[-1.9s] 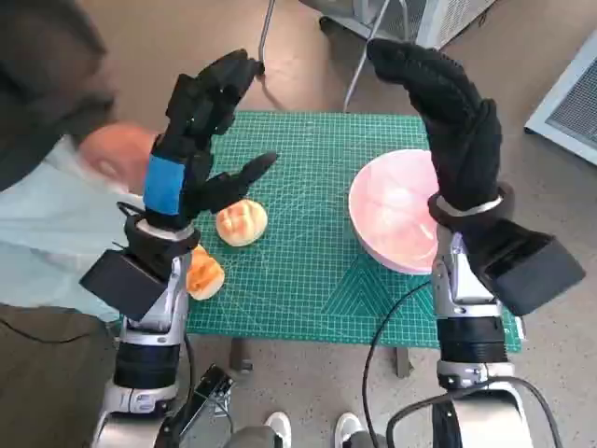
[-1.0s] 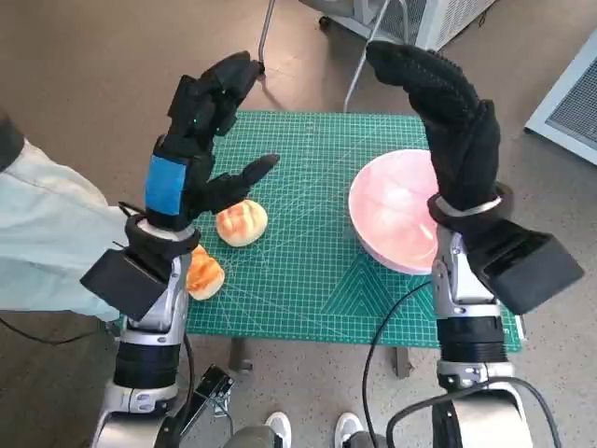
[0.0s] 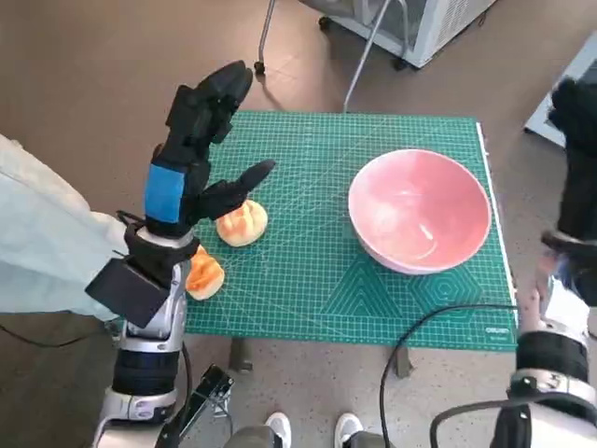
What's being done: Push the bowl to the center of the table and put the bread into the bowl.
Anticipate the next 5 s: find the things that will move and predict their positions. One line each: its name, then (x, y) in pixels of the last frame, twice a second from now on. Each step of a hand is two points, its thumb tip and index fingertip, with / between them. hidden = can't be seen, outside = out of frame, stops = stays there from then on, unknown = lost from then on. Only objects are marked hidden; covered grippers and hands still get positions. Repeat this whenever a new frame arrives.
pink bowl: (419, 211) (419, 211) (410, 210) (391, 209) (371, 208) (352, 207) stops
left robot hand: (273, 162)/(250, 73) (278, 163)/(254, 73) (277, 163)/(252, 72) (271, 168)/(246, 77) (265, 172)/(239, 82) (258, 176)/(233, 87) (193, 199)/(185, 111) (134, 223)/(144, 137) (140, 262)/(173, 187) (159, 281)/(203, 219) (172, 288)/(222, 239)
right robot hand: (595, 140)/(557, 91) (595, 169)/(548, 136) (565, 175)/(515, 154) (543, 165)/(493, 142) (521, 155)/(471, 130) (498, 145)/(449, 118) (501, 106)/(426, 74) (497, 80)/(391, 42) (476, 110)/(354, 62) (478, 108)/(355, 63) (484, 107)/(363, 64)

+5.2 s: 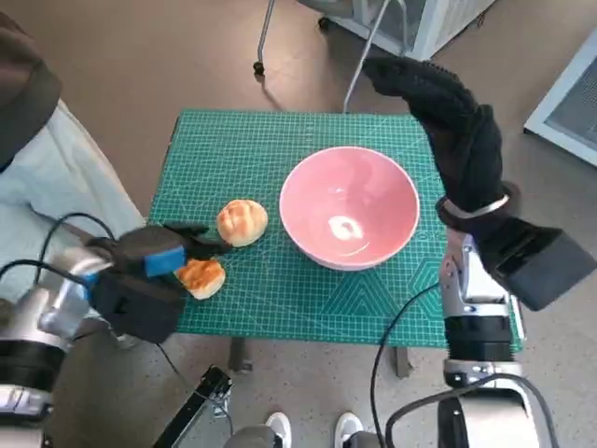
long orange bread roll: (195, 263) (190, 264) (187, 250) (200, 220) (271, 178) (324, 183) (327, 201) (337, 202) (348, 204) (354, 204) (354, 204)
left robot hand: (177, 290)/(229, 247) (175, 286)/(223, 257) (175, 274)/(222, 245) (188, 249)/(239, 212) (248, 204)/(309, 168) (309, 210)/(367, 177) (308, 222)/(363, 188) (278, 209)/(331, 165) (248, 196)/(300, 142) (229, 196)/(278, 137) (224, 217)/(272, 159)
right robot hand: (487, 106)/(367, 64) (492, 110)/(371, 68) (495, 111)/(373, 69) (499, 110)/(376, 69) (503, 110)/(379, 69) (510, 111)/(383, 68) (514, 119)/(388, 75) (518, 121)/(392, 76) (521, 124)/(395, 77) stops

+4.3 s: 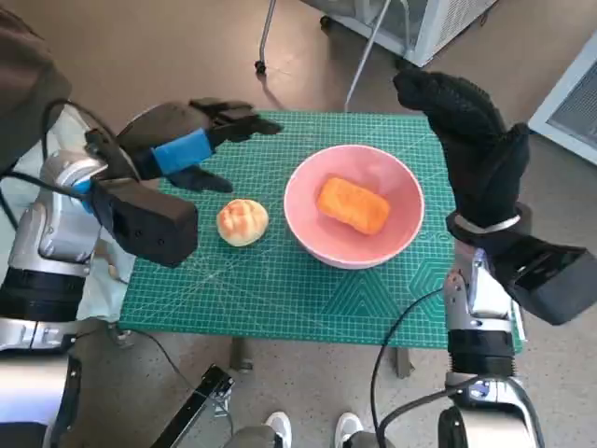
round bread bun: (243, 222) (243, 222) (243, 222) (243, 222) (243, 222) (226, 214) (214, 183) (268, 142) (326, 166) (326, 199) (334, 227)
left robot hand: (230, 188)/(281, 128) (226, 209)/(275, 150) (221, 230)/(268, 172) (226, 239)/(270, 192) (237, 242)/(277, 211) (223, 235)/(255, 212) (214, 205)/(245, 181) (273, 170)/(301, 136) (325, 191)/(361, 164) (323, 211)/(367, 173) (325, 216)/(371, 166)

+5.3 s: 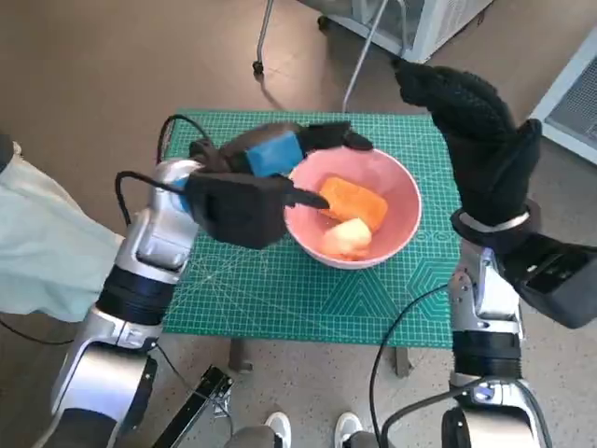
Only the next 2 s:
left robot hand: (327, 204)/(371, 147) (313, 179)/(337, 111) (299, 153)/(302, 76) (288, 139)/(279, 54) (284, 134)/(270, 47)
right robot hand: (535, 121)/(399, 69) (532, 117)/(400, 63) (528, 113)/(402, 57) (524, 107)/(399, 51) (521, 104)/(396, 48)

